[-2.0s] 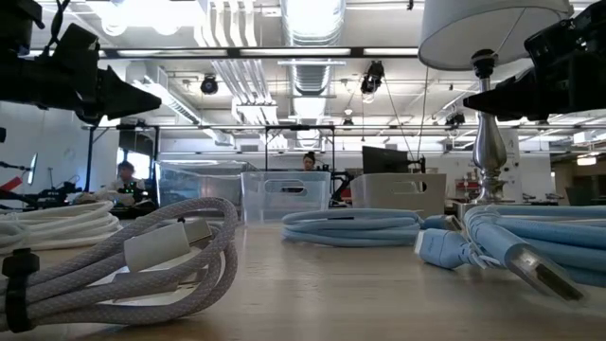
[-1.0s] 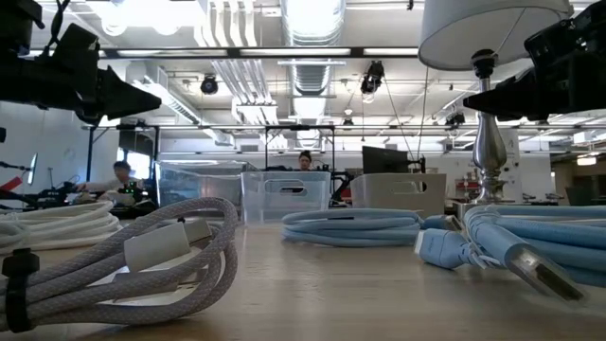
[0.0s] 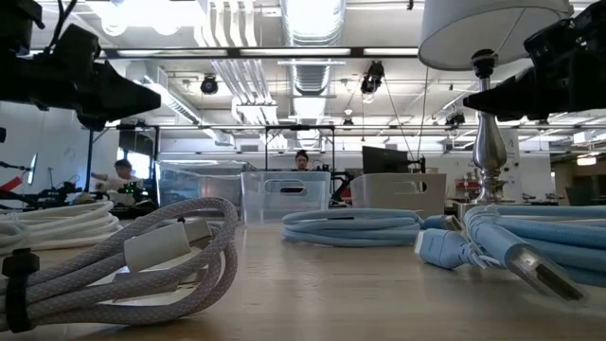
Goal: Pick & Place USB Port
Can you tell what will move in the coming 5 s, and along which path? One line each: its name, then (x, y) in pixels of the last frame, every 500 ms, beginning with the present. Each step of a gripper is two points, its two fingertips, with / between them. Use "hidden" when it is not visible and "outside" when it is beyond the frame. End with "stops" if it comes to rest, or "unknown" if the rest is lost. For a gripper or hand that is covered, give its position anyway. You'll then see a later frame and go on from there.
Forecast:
coiled light blue USB cable: (364, 227) (364, 227) (364, 227) (364, 227) (364, 227) (364, 227) (378, 224) (378, 172) (333, 160) (306, 148) (298, 145)
robot's left gripper: (159, 114)/(160, 109) (160, 92)/(156, 83) (164, 54)/(157, 40) (187, 62)/(182, 52) (196, 75)/(191, 67) (197, 79)/(192, 70) (197, 79)/(193, 70) (200, 74)/(197, 62) (223, 77)/(224, 56) (256, 91)/(262, 68) (274, 115)/(284, 97)
robot's right gripper: (469, 101)/(466, 103) (467, 50)/(465, 54) (456, 4)/(449, 18) (391, 104)/(390, 114) (379, 168)/(378, 175) (381, 222)/(379, 223) (387, 237)/(386, 236) (375, 182)/(375, 182) (328, 146)/(328, 146) (307, 123)/(308, 122) (302, 118)/(302, 116)

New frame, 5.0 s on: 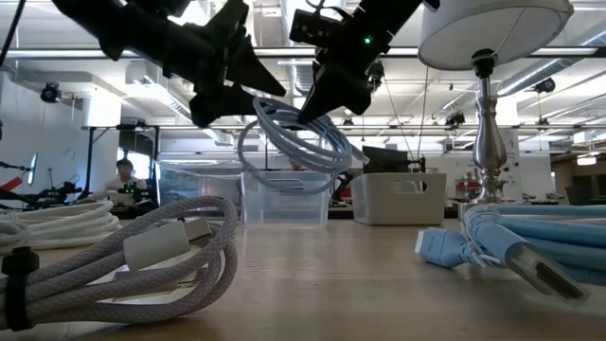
coiled light blue USB cable: (298, 145) (296, 149) (297, 151) (287, 124) (238, 104) (214, 150) (216, 173) (224, 167) (208, 166) (202, 178) (200, 189)
robot's left gripper: (274, 115)/(284, 97) (271, 124)/(280, 113) (274, 120)/(275, 119) (269, 93)/(270, 92) (224, 72)/(226, 71) (208, 121)/(210, 121) (207, 154)/(209, 154) (211, 140)/(213, 140) (191, 138)/(193, 138) (196, 156)/(201, 157) (192, 153)/(203, 158)
robot's right gripper: (302, 118)/(302, 116) (300, 114)/(300, 112) (299, 113)/(300, 108) (322, 75)/(323, 71) (363, 47)/(366, 47) (363, 71)/(365, 70) (361, 76)/(363, 75) stops

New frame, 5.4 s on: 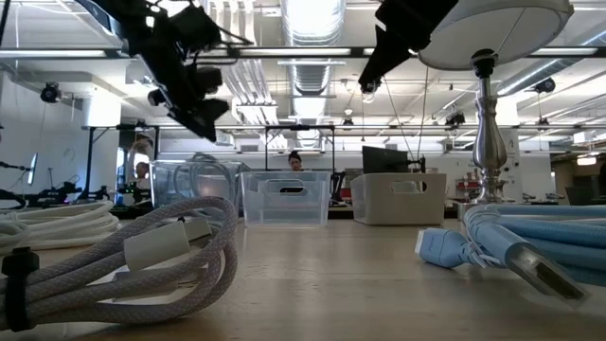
coiled light blue USB cable: (532, 246) (532, 246) (532, 246) (531, 245) (529, 245) (527, 248) (519, 228) (428, 171) (345, 145) (304, 126) (296, 121)
robot's left gripper: (203, 132)/(214, 137) (226, 120)/(233, 117) (229, 120)/(236, 118) (230, 119)/(238, 116) (232, 116)/(240, 114) (233, 116)/(240, 113) (233, 115)/(241, 113) (246, 107)/(251, 99) (247, 107)/(250, 95) (257, 111)/(260, 100) (259, 106)/(261, 93)
robot's right gripper: (363, 84)/(365, 83) (409, 117)/(407, 125) (547, 186)/(529, 202) (549, 200)/(529, 214) (551, 215)/(532, 224) (560, 263)/(540, 265) (534, 244)/(530, 245) (414, 162)/(412, 162) (348, 109)/(349, 107) (316, 101)/(318, 100) (310, 97)/(312, 96)

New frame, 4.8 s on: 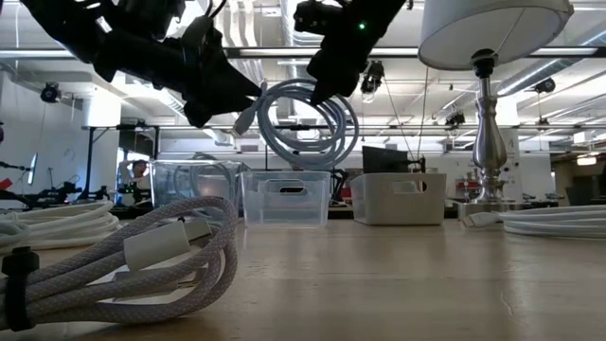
coiled light blue USB cable: (303, 124) (289, 117) (279, 108) (271, 99) (263, 90) (241, 119) (216, 157) (211, 172) (207, 185) stops
robot's left gripper: (258, 107)/(261, 94) (259, 105)/(262, 93) (258, 105)/(260, 101) (259, 104)/(260, 100) (254, 78)/(256, 75) (201, 88)/(204, 87) (208, 134)/(211, 133) (203, 167)/(208, 166) (192, 170)/(199, 172) (185, 140)/(194, 144) (181, 129)/(192, 131)
robot's right gripper: (315, 101)/(316, 99) (302, 90)/(304, 89) (302, 97)/(305, 94) (306, 101)/(310, 95) (355, 95)/(360, 90) (376, 120)/(381, 113) (409, 126)/(413, 119) (433, 135)/(437, 132) (438, 146)/(439, 149) (474, 132)/(464, 143) (604, 119)/(561, 138)

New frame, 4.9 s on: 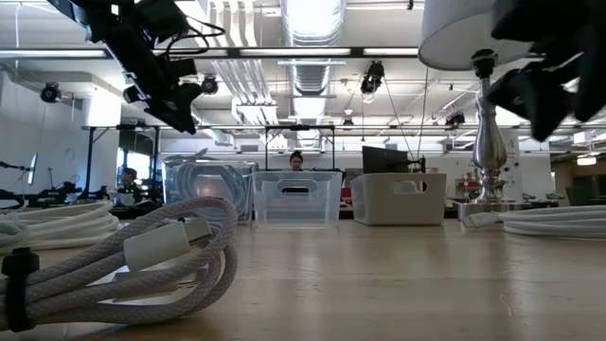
coiled light blue USB cable: hidden hidden hidden hidden hidden (542, 175) (483, 156) (409, 132) (348, 112) (333, 107) (314, 98)
robot's left gripper: (182, 128)/(192, 131) (177, 139)/(188, 141) (178, 141)/(189, 142) (178, 141)/(189, 142) (178, 141)/(189, 142) (222, 116)/(230, 108) (249, 107)/(253, 91) (286, 106)/(287, 83) (294, 95)/(292, 71) (300, 92)/(297, 68) (302, 93)/(300, 70)
robot's right gripper: (581, 122)/(544, 140) outside outside outside outside (546, 200)/(543, 200) (391, 121)/(391, 119) (340, 86)/(341, 85) (346, 98)/(346, 97) (334, 90)/(335, 88) (322, 85)/(323, 84)

